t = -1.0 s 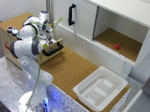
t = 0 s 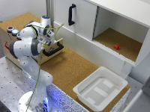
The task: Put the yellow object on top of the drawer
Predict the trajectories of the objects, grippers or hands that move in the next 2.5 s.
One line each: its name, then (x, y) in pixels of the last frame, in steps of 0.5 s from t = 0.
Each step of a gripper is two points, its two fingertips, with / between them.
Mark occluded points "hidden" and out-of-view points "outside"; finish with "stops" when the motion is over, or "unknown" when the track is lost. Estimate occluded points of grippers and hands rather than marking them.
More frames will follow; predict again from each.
yellow block: (45, 45) (44, 44) (40, 36) (36, 33) (33, 31) (29, 29)
gripper: (49, 45)/(42, 42) (46, 43)/(44, 41) (42, 34)/(39, 33) (36, 28)/(33, 28) (31, 26)/(29, 27) (33, 24)/(27, 26)

